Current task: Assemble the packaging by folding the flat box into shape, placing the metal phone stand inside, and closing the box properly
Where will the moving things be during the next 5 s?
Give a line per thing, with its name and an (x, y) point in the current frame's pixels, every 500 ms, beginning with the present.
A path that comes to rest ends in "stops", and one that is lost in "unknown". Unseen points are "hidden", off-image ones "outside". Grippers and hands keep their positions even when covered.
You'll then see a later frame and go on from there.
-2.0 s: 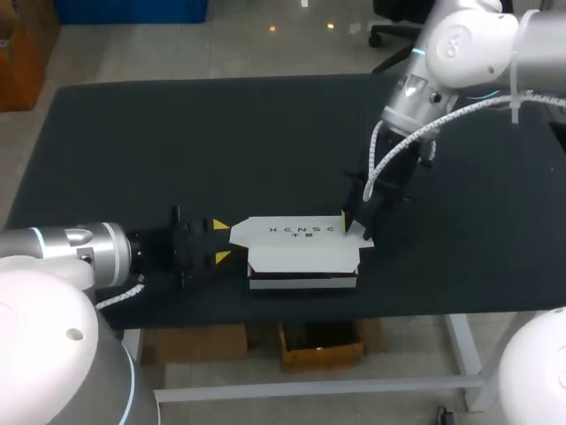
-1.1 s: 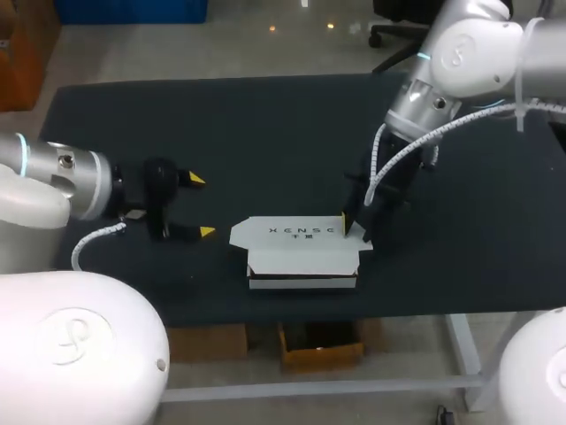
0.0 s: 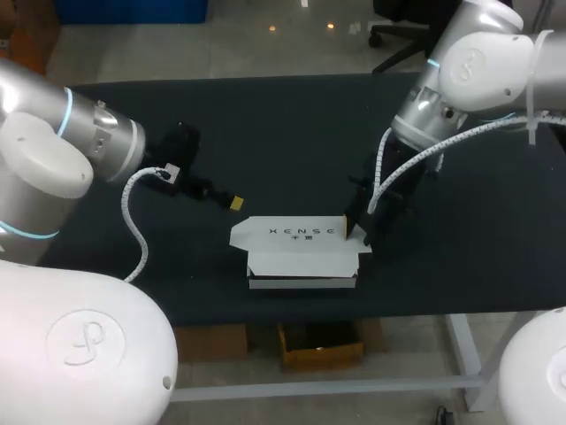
robot's left gripper: (222, 193) (222, 194) (229, 200) (238, 194) (246, 193) (250, 211) (250, 225) (249, 231) (250, 235) (250, 237) (248, 240)

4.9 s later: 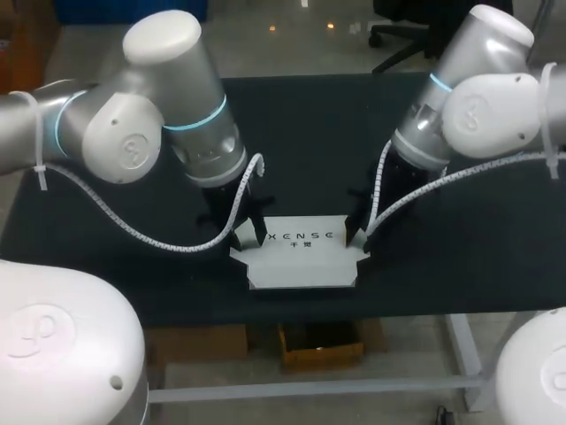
robot's left gripper: (248, 239) (248, 242) (249, 243) (249, 242) (249, 242) (248, 242) (249, 242) (248, 245) (246, 248) stops

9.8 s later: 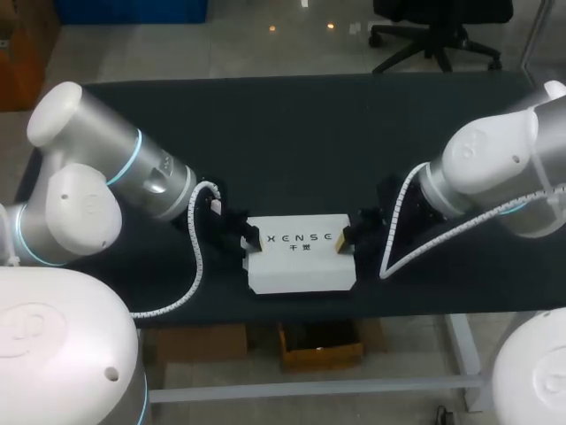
robot's left gripper: (249, 246) (250, 247) (251, 248) (252, 247) (251, 246) (251, 244) (252, 243) (252, 242) (252, 240) (253, 236) (254, 234)
robot's right gripper: (353, 250) (352, 252) (353, 250) (353, 250) (354, 248) (353, 247) (354, 244) (354, 243) (355, 242) stops

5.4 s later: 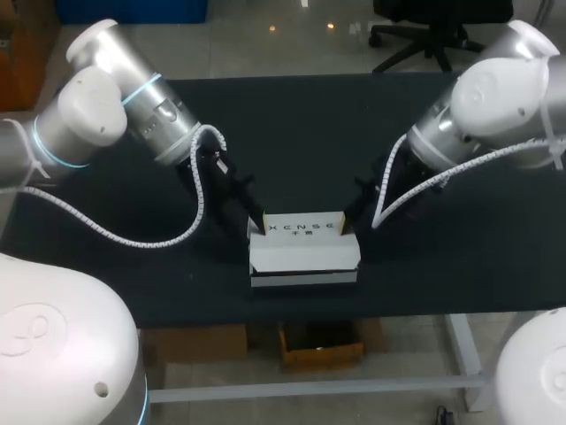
robot's left gripper: (254, 231) (253, 229) (253, 227) (253, 225) (253, 223) (254, 221) (254, 220) (255, 219) (257, 218) (258, 216) (260, 213)
robot's right gripper: (355, 235) (354, 230) (353, 227) (353, 227) (353, 223) (353, 222) (352, 223) (353, 222) (351, 220) (351, 215) (350, 215)

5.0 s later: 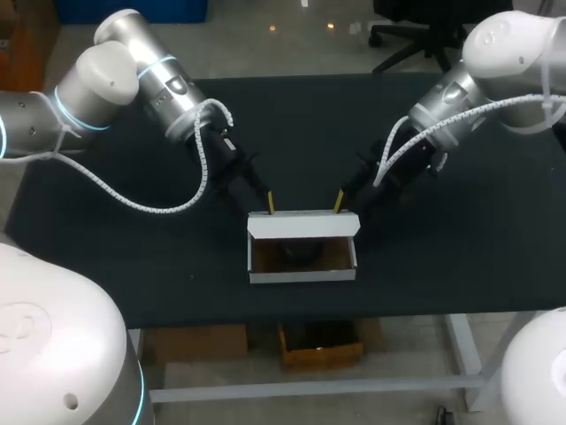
robot's left gripper: (260, 213) (259, 213) (258, 216) (258, 219) (258, 220) (258, 221) (258, 221) (258, 223) (258, 220) (249, 211) (240, 181)
robot's right gripper: (350, 215) (349, 215) (348, 218) (349, 223) (349, 226) (349, 228) stops

